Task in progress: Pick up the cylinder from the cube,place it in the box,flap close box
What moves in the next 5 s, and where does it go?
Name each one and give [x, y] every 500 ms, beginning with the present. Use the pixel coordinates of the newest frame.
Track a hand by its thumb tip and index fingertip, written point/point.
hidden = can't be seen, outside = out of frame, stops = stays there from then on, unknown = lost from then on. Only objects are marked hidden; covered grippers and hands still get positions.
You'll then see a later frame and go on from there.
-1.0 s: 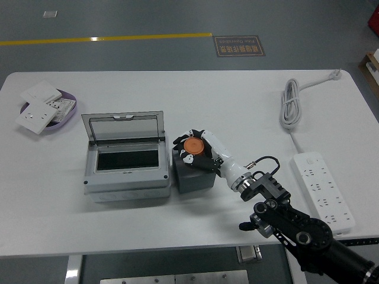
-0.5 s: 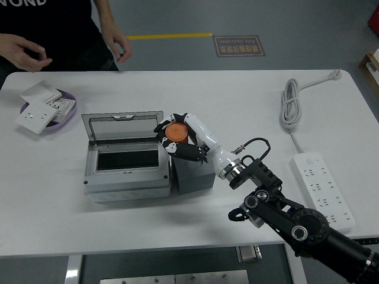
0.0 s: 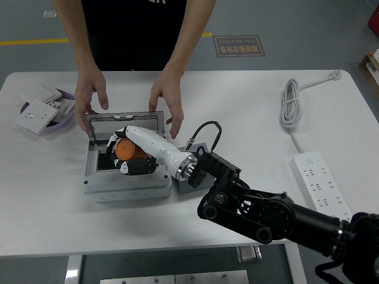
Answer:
orange cylinder: [131, 150] [149, 151] [146, 147] [140, 152] [121, 160] [117, 161] stops
grey box with transparent flap lid: [127, 159] [132, 159] [131, 159] [130, 159] [130, 159] [130, 159] [130, 159] [130, 167] stops
white and black robot hand: [115, 162]/[107, 154] [136, 163]/[130, 149] [129, 154]/[121, 145] [124, 158]/[117, 143] [105, 168]/[101, 140] [103, 125]/[105, 93] [125, 131]/[126, 102] [131, 160]/[127, 131] [119, 174]/[114, 153] [142, 134]/[137, 122] [187, 104]/[182, 92]
human hand on the left: [105, 108]/[86, 131] [107, 116]/[90, 141] [107, 115]/[91, 141] [108, 115]/[91, 141] [108, 115]/[91, 141] [108, 116]/[91, 141] [108, 116]/[91, 141] [108, 118]/[89, 141] [91, 98]/[64, 123] [12, 12]/[15, 31] outside
human hand on the right: [152, 112]/[173, 138] [152, 113]/[173, 134] [152, 113]/[172, 134] [152, 113]/[172, 136] [152, 114]/[171, 138] [154, 114]/[171, 142] [154, 115]/[171, 143] [155, 115]/[175, 127] [155, 107]/[173, 126] [75, 51]/[79, 58] outside

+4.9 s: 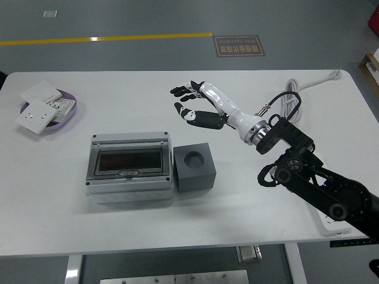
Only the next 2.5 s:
white and black robot hand: [175, 104]/[170, 92] [233, 105]/[232, 93] [257, 103]/[260, 91] [259, 99]/[262, 87] [258, 97]/[261, 85] [258, 96]/[261, 84]

